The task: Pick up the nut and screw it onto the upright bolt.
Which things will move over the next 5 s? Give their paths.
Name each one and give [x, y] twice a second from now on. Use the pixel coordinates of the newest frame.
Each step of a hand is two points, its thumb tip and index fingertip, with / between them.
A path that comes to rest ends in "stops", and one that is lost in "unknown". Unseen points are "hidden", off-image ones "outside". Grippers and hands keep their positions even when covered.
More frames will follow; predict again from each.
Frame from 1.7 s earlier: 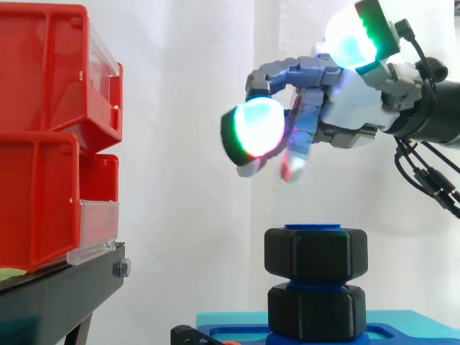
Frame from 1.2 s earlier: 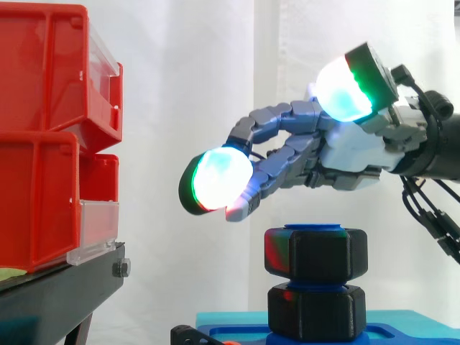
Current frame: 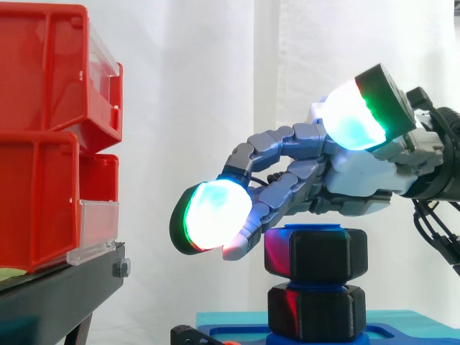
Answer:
robot hand with glowing fingertips: [348, 111]/[211, 223] [350, 117]/[216, 229] [353, 124]/[220, 235] [354, 128]/[230, 236] [354, 131]/[241, 236] [357, 138]/[271, 227] [357, 137]/[272, 214] [352, 129]/[246, 201] [348, 120]/[220, 189] [357, 142]/[217, 210] [363, 160]/[223, 229]

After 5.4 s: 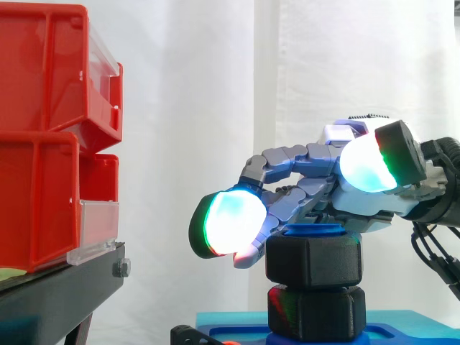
robot hand with glowing fingertips: [363, 160]/[229, 230] [364, 161]/[246, 234] [365, 160]/[264, 232] [367, 156]/[289, 223] [371, 151]/[318, 214] [352, 92]/[246, 151] [352, 105]/[230, 166] [359, 112]/[227, 176] [364, 136]/[229, 194] [362, 147]/[224, 208] [369, 136]/[225, 219]

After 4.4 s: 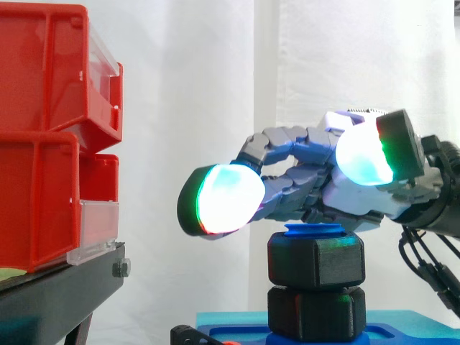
robot hand with glowing fingertips: [360, 149]/[224, 206] [368, 138]/[225, 217] [375, 127]/[226, 227] [381, 119]/[230, 236] [383, 123]/[243, 237] [379, 115]/[265, 222] [375, 103]/[290, 204] [365, 66]/[275, 162] [348, 25]/[211, 115] [352, 69]/[200, 178] [363, 93]/[208, 212]

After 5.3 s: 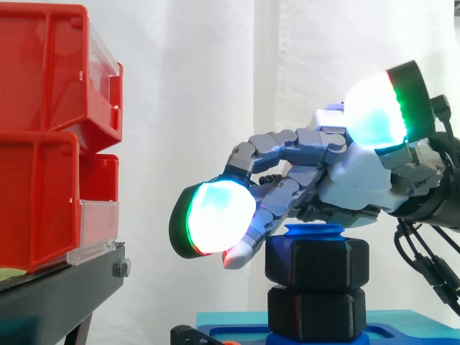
robot hand with glowing fingertips: [372, 106]/[215, 225] [389, 127]/[225, 238] [393, 134]/[241, 241] [395, 141]/[262, 236] [389, 128]/[257, 210] [382, 109]/[246, 180] [374, 89]/[235, 150] [370, 94]/[228, 165] [377, 98]/[225, 179] [363, 119]/[214, 200] [363, 157]/[223, 238]

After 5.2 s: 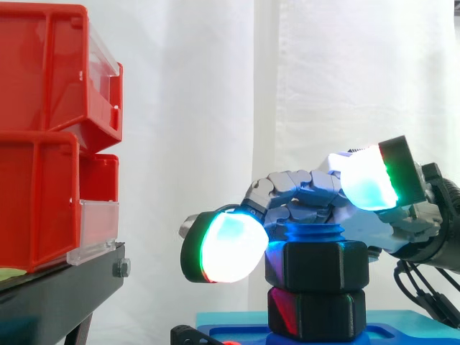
black hexagonal nut: [317, 266] [322, 266] [327, 264] [323, 265] [318, 266] [316, 267] [316, 266] [317, 265] [320, 264] stops
robot hand with glowing fingertips: [365, 174]/[229, 255] [365, 170]/[241, 259] [365, 168]/[251, 257] [359, 147]/[240, 234] [354, 125]/[229, 212] [345, 128]/[220, 215] [345, 170]/[224, 254] [347, 185]/[246, 271] [349, 188]/[258, 272] [353, 189]/[265, 272] [355, 179]/[262, 260]

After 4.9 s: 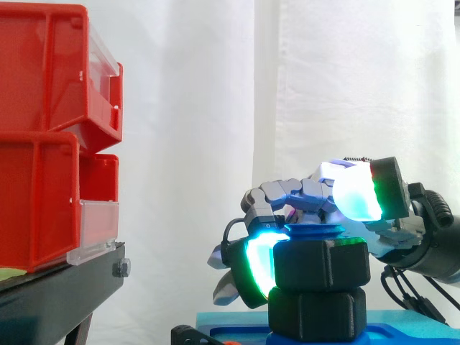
robot hand with glowing fingertips: [354, 188]/[272, 272] [362, 140]/[226, 213] [367, 149]/[206, 213] [368, 168]/[215, 236] [370, 168]/[220, 246] [379, 181]/[227, 263] [383, 182]/[240, 267] [385, 179]/[252, 266] [387, 176]/[264, 260] [389, 173]/[275, 255] [390, 171]/[282, 252]

